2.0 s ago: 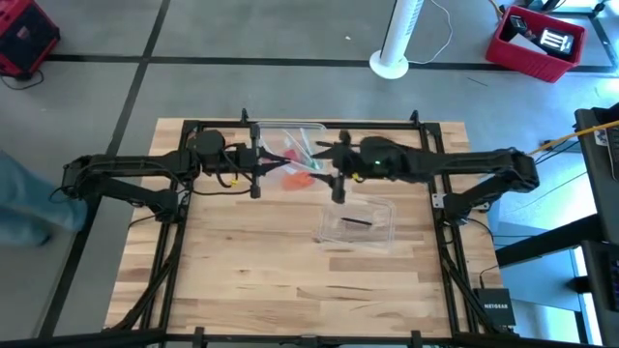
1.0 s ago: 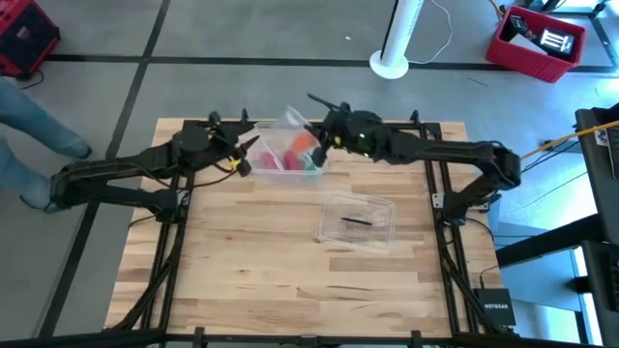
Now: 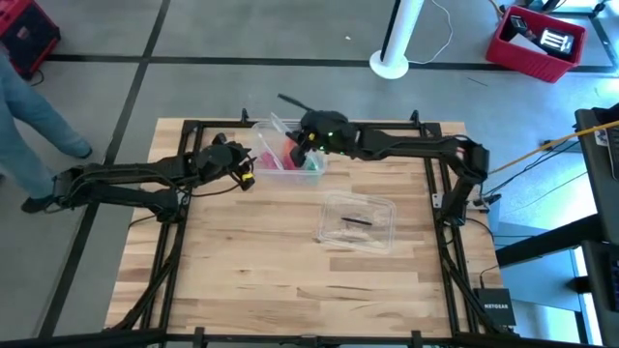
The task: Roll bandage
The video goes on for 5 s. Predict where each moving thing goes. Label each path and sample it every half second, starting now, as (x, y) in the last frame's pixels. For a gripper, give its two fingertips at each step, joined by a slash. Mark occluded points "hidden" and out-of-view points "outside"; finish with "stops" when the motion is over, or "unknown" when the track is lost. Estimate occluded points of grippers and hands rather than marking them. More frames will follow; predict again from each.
clear plastic lid with black handle: (357, 222) (357, 222) (357, 222) (357, 222) (357, 222) (357, 222) (339, 201) (316, 175) (294, 149) (281, 144) (275, 141)
robot's left gripper: (251, 150)/(255, 157) (252, 149)/(256, 156) (252, 149)/(256, 156) (253, 151)/(257, 158) (255, 154)/(259, 162) (255, 154)/(259, 162) (256, 153)/(259, 161) (255, 154)/(259, 162) (245, 141)/(250, 149) (239, 142)/(245, 150) (234, 147)/(240, 154)
robot's right gripper: (287, 132)/(288, 132) (285, 147)/(285, 147) (283, 153)/(284, 152) (277, 145)/(284, 134) (335, 200)/(337, 184) (358, 231)/(360, 219) (357, 216)/(357, 214) (357, 205)/(357, 203) (309, 158)/(310, 156) (296, 146)/(296, 144) (295, 142)/(296, 139)

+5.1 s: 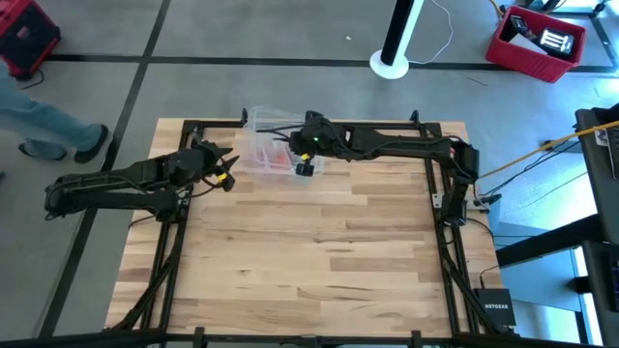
clear plastic lid with black handle: (274, 140) (264, 144) (267, 142) (271, 141) (275, 142) (280, 140) (284, 144) (285, 141) (286, 143) (286, 145) (286, 150)
robot's left gripper: (233, 149)/(238, 156) (230, 159)/(235, 165) (233, 161)/(238, 167) (244, 163)/(249, 169) (244, 161)/(248, 168) (231, 159)/(236, 166) (236, 161)/(241, 167) stops

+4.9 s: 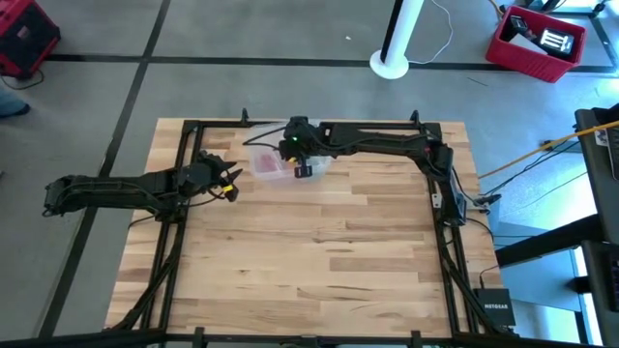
robot's left gripper: (237, 164)/(242, 170) (237, 164)/(242, 170) (241, 161)/(245, 168) (251, 178)/(252, 180) (245, 182)/(245, 182) (239, 185)/(239, 185) stops
robot's right gripper: (288, 151)/(288, 148) (285, 156)/(285, 151) (288, 149)/(288, 134) (321, 150)/(322, 145) (353, 158)/(353, 157) (378, 172)/(378, 171) (385, 176)/(385, 176) stops

